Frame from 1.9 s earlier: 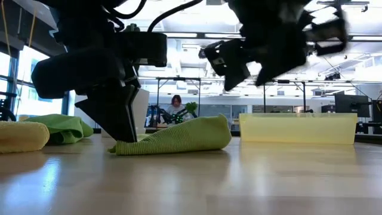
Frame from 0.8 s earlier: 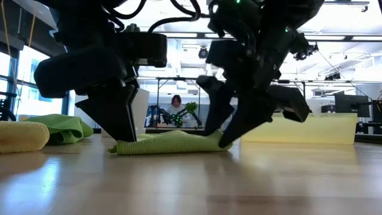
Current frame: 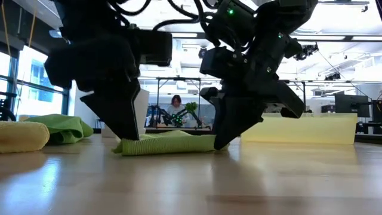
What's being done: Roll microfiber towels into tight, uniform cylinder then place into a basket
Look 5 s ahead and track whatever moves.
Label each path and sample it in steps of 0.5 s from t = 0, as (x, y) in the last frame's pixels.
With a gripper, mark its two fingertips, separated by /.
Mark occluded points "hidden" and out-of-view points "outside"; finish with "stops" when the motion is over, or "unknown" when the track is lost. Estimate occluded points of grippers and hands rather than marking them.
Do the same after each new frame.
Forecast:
light green microfiber towel: (172, 143) (184, 140) (196, 138) (201, 137) (202, 136) (202, 136) (202, 136) (203, 138) (203, 139) (202, 140) (198, 140)
robot's left gripper: (138, 133)/(138, 134) (141, 111)/(139, 112) (173, 88)/(171, 90) (175, 112)/(174, 116) (160, 126)/(158, 130) (169, 117)/(168, 125) (167, 115)/(163, 123) (168, 115)/(165, 124) (166, 136)/(166, 138) (156, 143)/(156, 143) (147, 141)/(147, 140)
robot's right gripper: (223, 157)/(223, 156) (243, 146)/(242, 146) (241, 140)/(241, 140) (241, 140)/(241, 140) (242, 140)/(242, 140) (241, 139)/(241, 139) (241, 139)/(241, 139) (241, 139)/(241, 139) (241, 139)/(241, 140) (244, 112)/(236, 121) (265, 99)/(249, 100)

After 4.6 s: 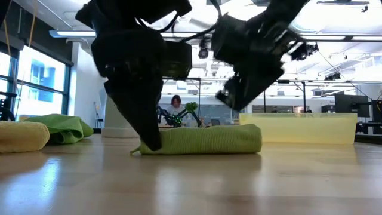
light green microfiber towel: (201, 140) (197, 140) (193, 141) (202, 141) (205, 141) (207, 140) (208, 138) (204, 134) (201, 132) (204, 134) (210, 136)
robot's left gripper: (153, 144)/(153, 144) (147, 140)/(147, 140) (148, 141)/(148, 141) (160, 140)/(160, 139) (165, 139)/(165, 138) (168, 138)/(168, 137) (167, 133)/(169, 130) (180, 90)/(178, 87) (185, 99)/(185, 103) (175, 131)/(176, 133) (173, 137)/(174, 139)
robot's right gripper: (250, 98)/(240, 107) (258, 103)/(245, 103) (266, 80)/(259, 81) (280, 99)/(261, 98) (268, 135)/(245, 124) (257, 150)/(246, 144) (258, 151)/(257, 151) (253, 139)/(253, 139) (254, 142)/(254, 142) (256, 144)/(256, 144) (263, 111)/(252, 120)

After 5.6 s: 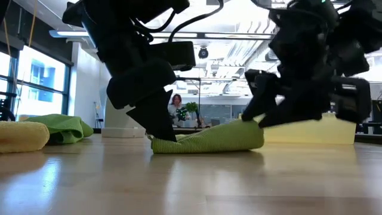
robot's left gripper: (174, 138)/(176, 140) (179, 140)/(181, 141) (182, 130)/(183, 130) (192, 93)/(193, 94) (184, 105)/(181, 110) (191, 108)/(189, 116) (194, 103)/(193, 111) (184, 135)/(185, 139) (187, 109)/(188, 112) (188, 112)/(188, 116) (186, 118)/(185, 119)
robot's right gripper: (259, 126)/(244, 119) (261, 156)/(247, 148) (257, 159)/(257, 158) (264, 149)/(263, 149) (257, 145)/(257, 145) (256, 146)/(256, 146) (256, 146)/(256, 146) (257, 145)/(257, 148) (257, 147)/(256, 150) (259, 150)/(259, 150) (260, 150)/(260, 150)

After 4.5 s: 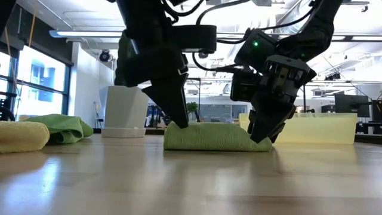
light green microfiber towel: (217, 137) (217, 138) (217, 140) (214, 140) (211, 140) (206, 142) (220, 136) (220, 136) (220, 137) (219, 137) (216, 139)
robot's left gripper: (188, 112)/(188, 116) (186, 118)/(185, 119) (185, 135)/(187, 140) (182, 139)/(183, 139) (192, 131)/(193, 131) (190, 139)/(191, 139) (173, 151)/(173, 151) (175, 151)/(175, 151) (175, 151)/(175, 151) stops
robot's right gripper: (259, 150)/(259, 150) (260, 150)/(260, 150) (260, 149)/(260, 150) (262, 148)/(261, 150) (263, 147)/(261, 150) (259, 144)/(256, 147) (285, 115)/(258, 113) (292, 128)/(255, 115) (290, 137)/(255, 121) (299, 134)/(263, 115) (284, 153)/(251, 134)

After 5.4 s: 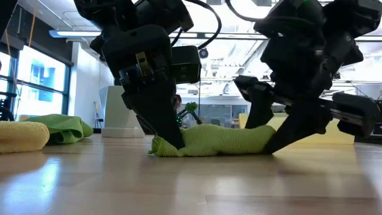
light green microfiber towel: (214, 141) (216, 141) (220, 133) (220, 134) (223, 138) (225, 138) (230, 138) (234, 139) (237, 141) (237, 140) (236, 135)
robot's left gripper: (178, 149)/(178, 149) (189, 137)/(189, 135) (192, 94)/(190, 95) (200, 81)/(200, 83) (192, 118)/(192, 125) (189, 145)/(190, 147) (186, 151)/(185, 151) (204, 149)/(205, 148) (205, 149)/(206, 147) (199, 119)/(201, 111) (187, 109)/(185, 105)
robot's right gripper: (264, 151)/(245, 140) (265, 151)/(264, 151) (265, 145)/(265, 145) (265, 146)/(265, 146) (265, 146)/(265, 146) (265, 145)/(263, 147) (291, 106)/(273, 109) (297, 128)/(276, 119) (305, 158)/(281, 151) (313, 169)/(281, 161) (288, 165)/(286, 165)

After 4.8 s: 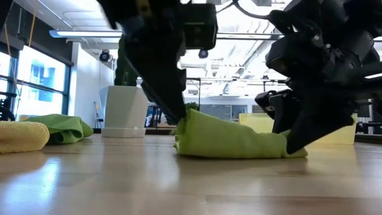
light green microfiber towel: (236, 139) (238, 131) (241, 139) (240, 139) (243, 142) (252, 140) (260, 138) (260, 137) (256, 140) (253, 142) (249, 137)
robot's left gripper: (185, 111)/(184, 102) (205, 81)/(202, 83) (203, 114)/(200, 123) (221, 95)/(221, 104) (201, 137)/(199, 144) (195, 155)/(197, 158) (207, 153)/(207, 152) (215, 145)/(215, 145) (218, 142)/(218, 141) (220, 142)/(223, 138) (210, 111)/(213, 105)
robot's right gripper: (294, 167)/(283, 164) (288, 160)/(288, 160) (287, 154)/(286, 154) (287, 154)/(286, 154) (286, 153)/(285, 154) (291, 136)/(280, 141) (326, 97)/(297, 94) (339, 132)/(309, 120) (296, 133)/(278, 121) (302, 152)/(283, 143) (298, 155)/(297, 154)

